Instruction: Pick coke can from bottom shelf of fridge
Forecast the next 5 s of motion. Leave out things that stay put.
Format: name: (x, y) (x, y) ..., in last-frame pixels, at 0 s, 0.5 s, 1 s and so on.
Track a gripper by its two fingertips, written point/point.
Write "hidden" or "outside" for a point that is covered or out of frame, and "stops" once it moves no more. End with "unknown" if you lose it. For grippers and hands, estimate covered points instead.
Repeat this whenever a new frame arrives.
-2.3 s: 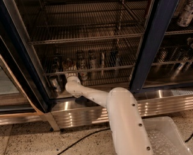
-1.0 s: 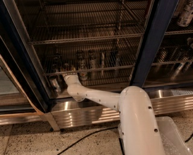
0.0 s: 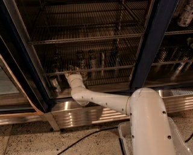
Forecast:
red coke can: (72, 74) (71, 77) (70, 79) stops
robot gripper with yellow fingers: (66, 71)/(76, 68) (65, 74)/(76, 72) (65, 77)/(75, 74) (64, 77)/(75, 74) (64, 77)/(74, 74) (64, 76)/(73, 72) (63, 76)/(73, 72) (63, 76)/(73, 72) (59, 78)/(77, 72) (56, 79)/(80, 72) (58, 78)/(79, 72)

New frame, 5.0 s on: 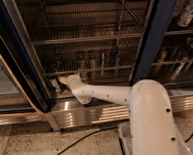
red coke can: (69, 79) (69, 79) (69, 79) (69, 79) (69, 79) (70, 78) (71, 78) (71, 77) stops
robot gripper with yellow fingers: (58, 78)/(79, 72) (59, 78)/(78, 73) (62, 79)/(79, 74) (61, 79)/(78, 74) (61, 78)/(76, 74) (63, 78)/(76, 74) (66, 77)/(75, 74) stops

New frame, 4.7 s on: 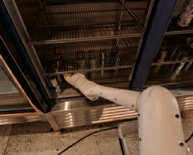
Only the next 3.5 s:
red coke can: (71, 75) (72, 77) (73, 78) (73, 81) (74, 85) (74, 90) (76, 93) (78, 94)
robot gripper with yellow fingers: (65, 76)/(75, 72) (66, 77)/(76, 73) (67, 78)/(77, 74) (67, 81)/(77, 76) (67, 86)/(78, 80) (67, 92)/(78, 83) (69, 96)/(79, 86) (71, 97)/(81, 85)

